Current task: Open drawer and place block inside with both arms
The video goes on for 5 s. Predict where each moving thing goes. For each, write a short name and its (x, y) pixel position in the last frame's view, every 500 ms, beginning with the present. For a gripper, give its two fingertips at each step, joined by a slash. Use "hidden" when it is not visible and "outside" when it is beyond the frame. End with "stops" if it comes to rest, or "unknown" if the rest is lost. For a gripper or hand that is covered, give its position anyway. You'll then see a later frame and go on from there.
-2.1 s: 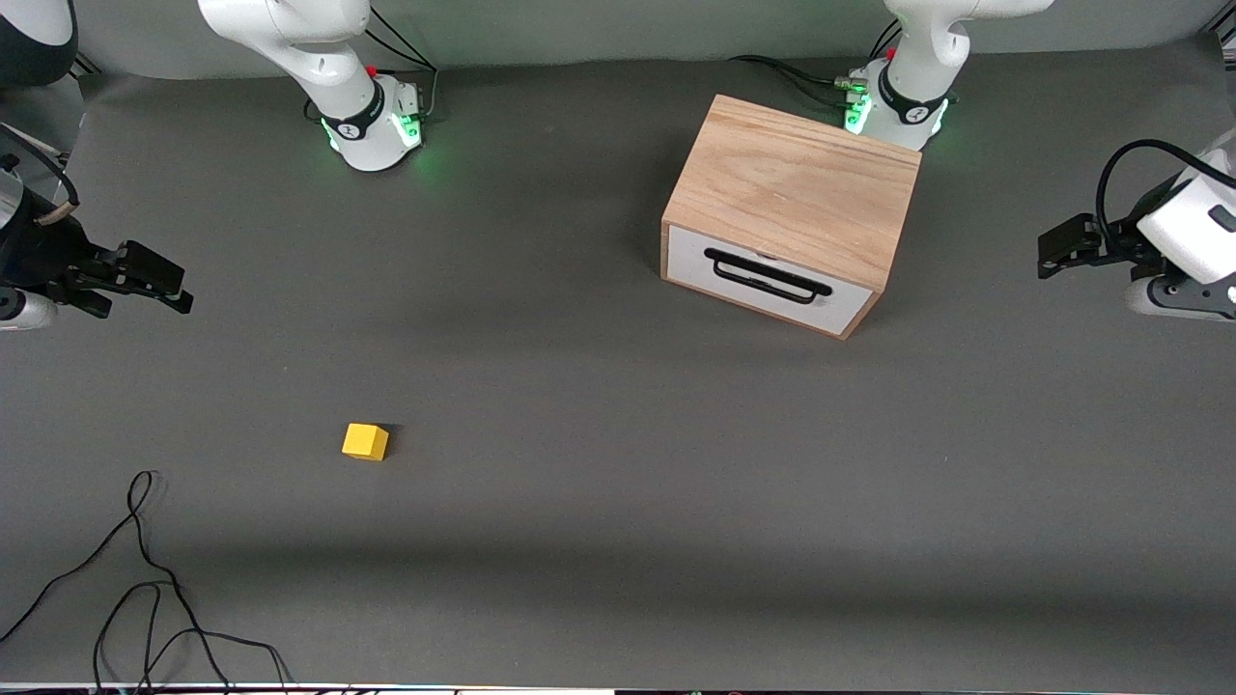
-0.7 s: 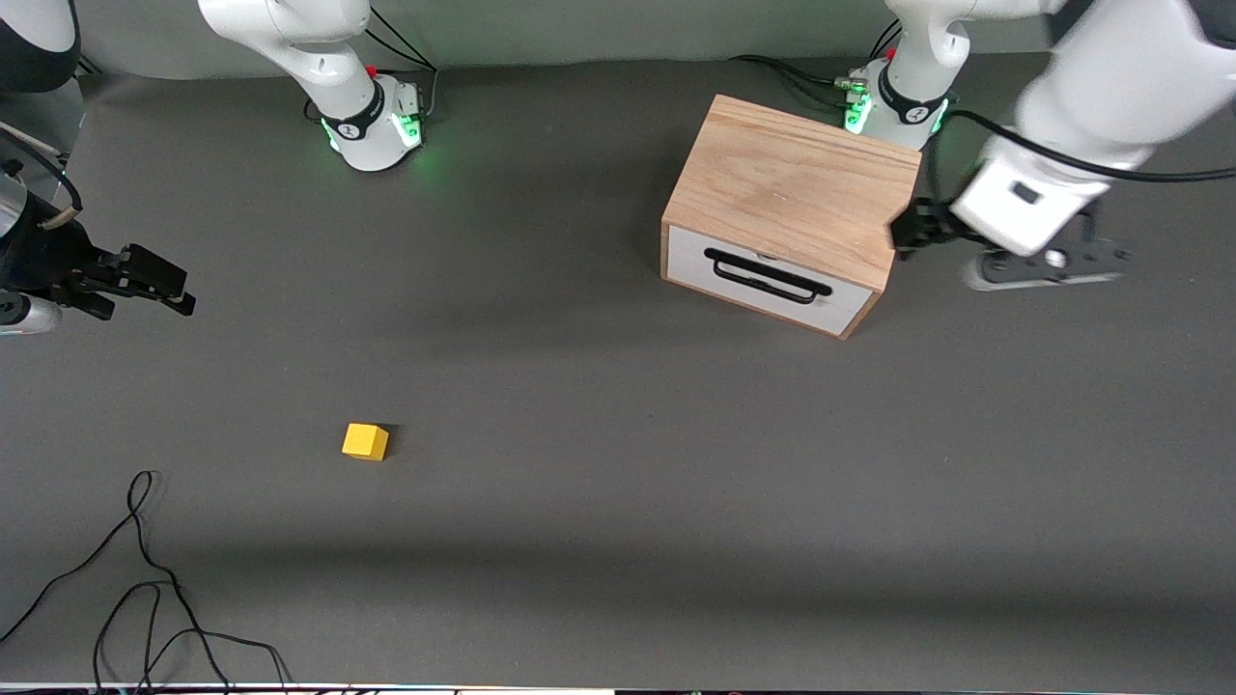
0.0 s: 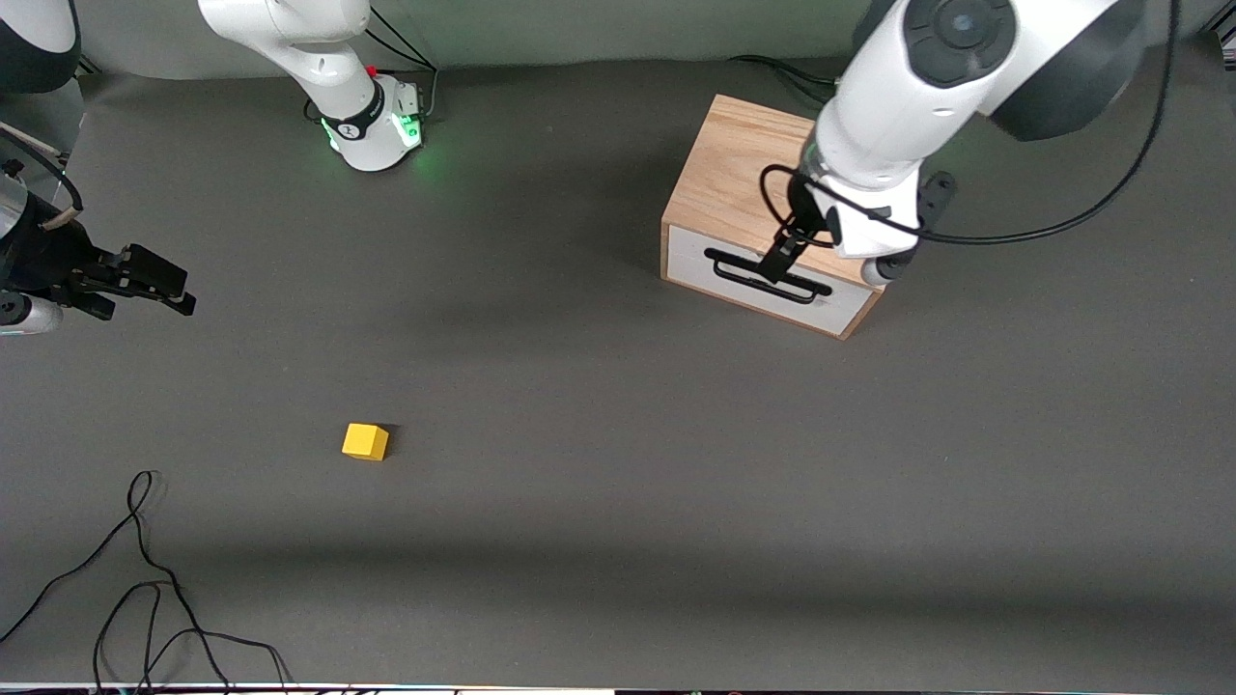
robot's left gripper: (766, 270)/(805, 213) (751, 258)/(783, 199) (750, 268)/(782, 211) (742, 299)/(773, 245) (743, 314)/(771, 262) (745, 322)/(772, 271) (742, 328)/(768, 278) (742, 333)/(767, 284) (742, 337)/(765, 288) (740, 351)/(763, 302) (735, 373)/(757, 322)

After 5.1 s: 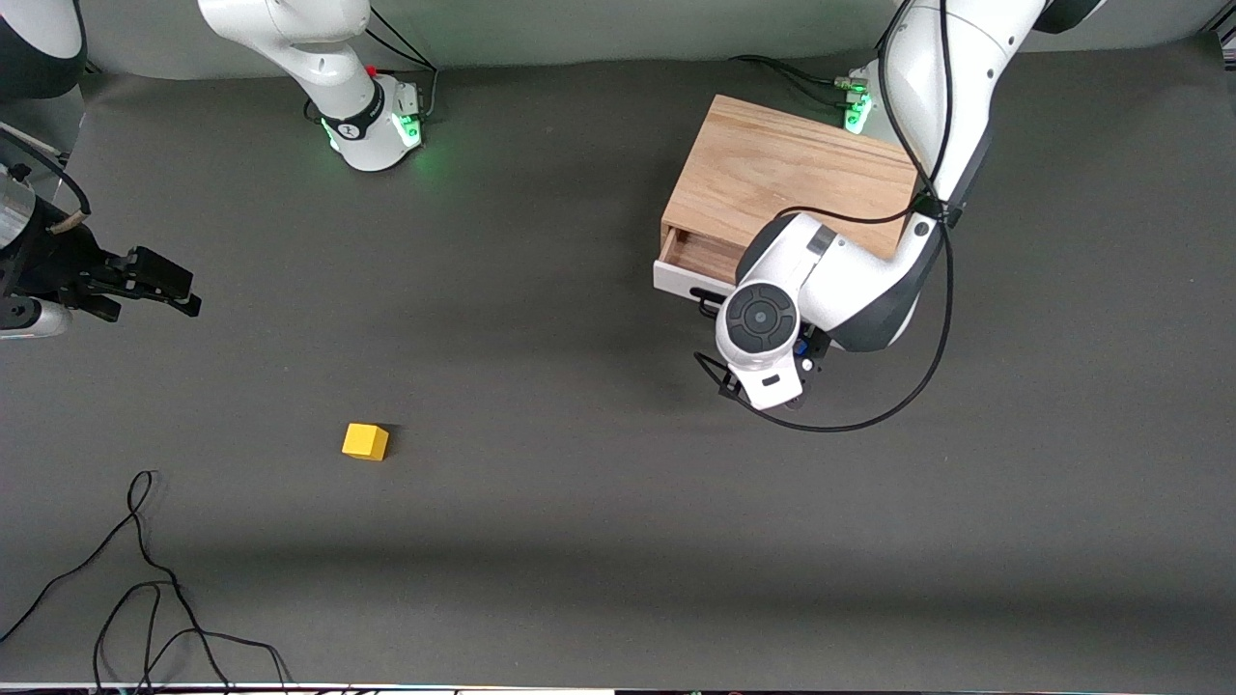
white-fronted drawer with black handle: (761, 290) (758, 295) (756, 301) (754, 307) (751, 312) stops
robot's left gripper: (734, 378)/(756, 327) (730, 389)/(751, 338) (726, 402)/(747, 350) (723, 415)/(744, 363) (719, 429)/(739, 376) (712, 441)/(733, 388) (709, 451)/(730, 398) (740, 438)/(774, 383) (890, 381)/(950, 334) (1014, 325)/(1092, 298) (1081, 280)/(1171, 267)
robot's right gripper: (121, 314)/(194, 309) (121, 314)/(194, 309) (121, 314)/(194, 309) (120, 314)/(194, 309) (120, 314)/(194, 309) (125, 319)/(198, 314) (206, 406)/(272, 400) (278, 441)/(333, 441) (331, 440)/(379, 445) (330, 437)/(379, 442) (341, 440)/(379, 445)

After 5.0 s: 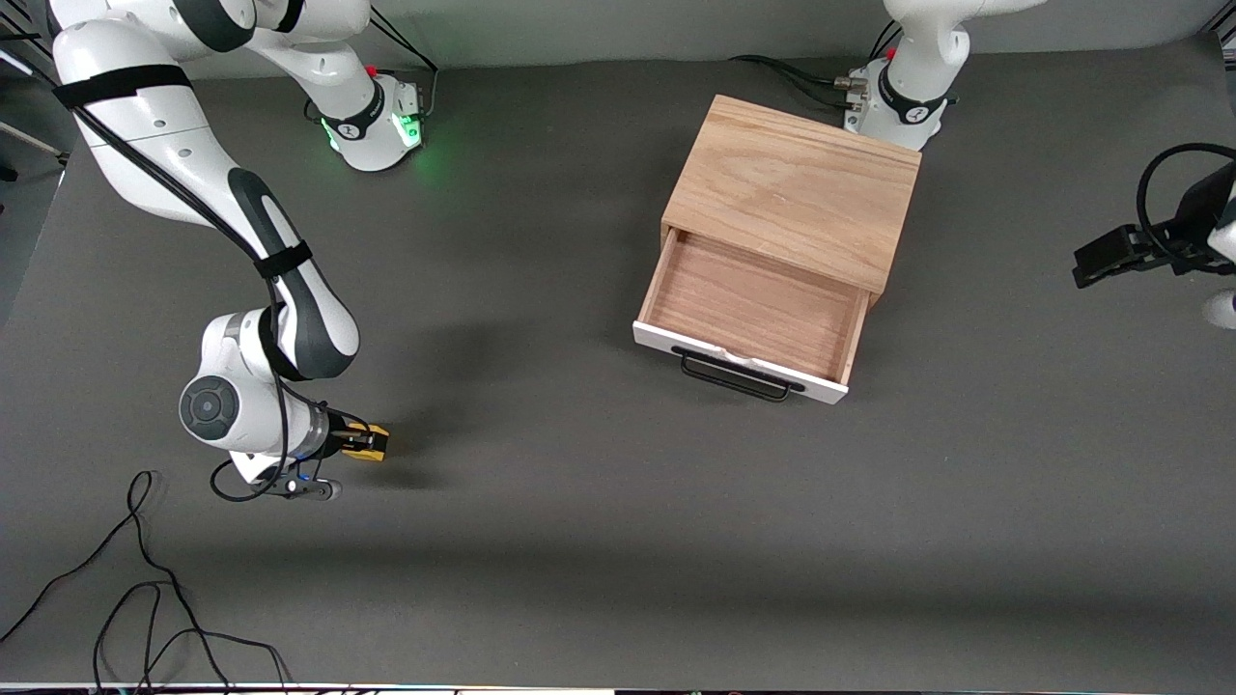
yellow block: (365, 442) (369, 445) (431, 407) (533, 340) (620, 297) (672, 303) (721, 308) (715, 317) stops
robot's left gripper: (1081, 279)/(1171, 266) (1051, 269)/(1138, 264) (1064, 266)/(1152, 264) stops
robot's right gripper: (341, 440)/(379, 445) (348, 443)/(376, 447) (361, 426)/(393, 431) (483, 352)/(519, 359) (622, 270)/(659, 276) (690, 289)/(724, 295) (704, 298)/(736, 305) (698, 306)/(736, 315) (697, 300)/(752, 314) (631, 305)/(693, 324) (471, 364)/(538, 382)

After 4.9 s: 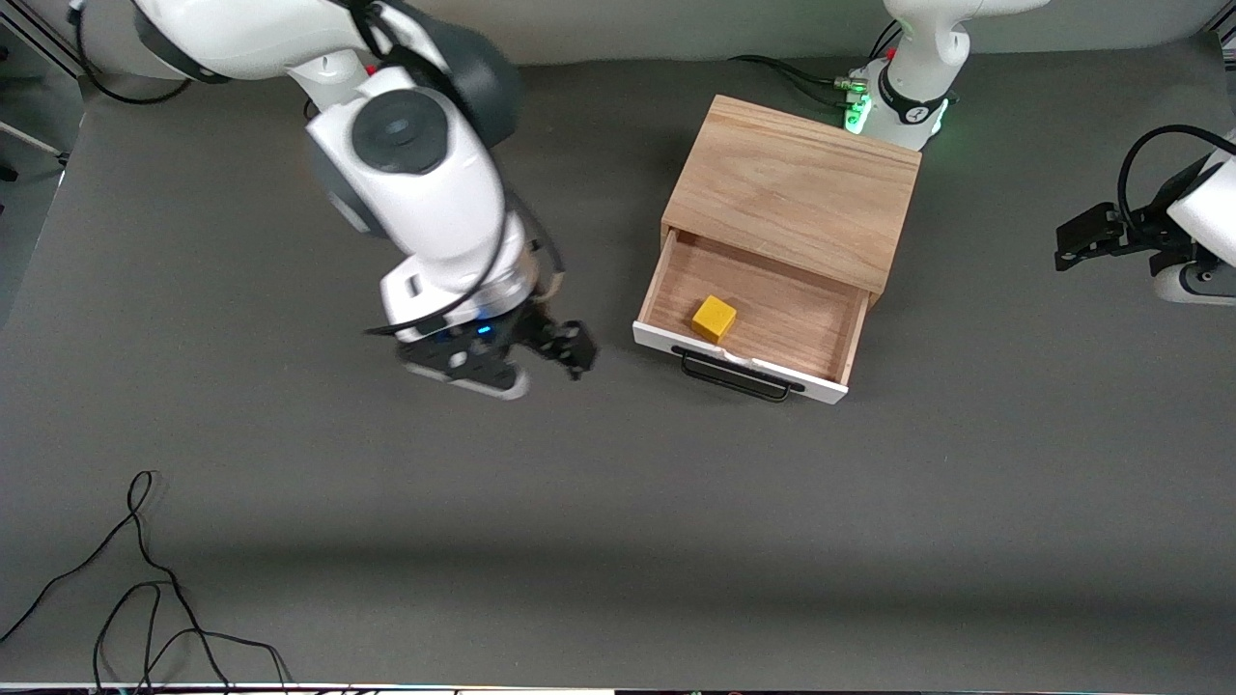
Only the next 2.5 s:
robot's right gripper: (513, 353)/(579, 371) (298, 399)/(365, 413) (124, 377)/(190, 387) (143, 351)/(207, 358) stops

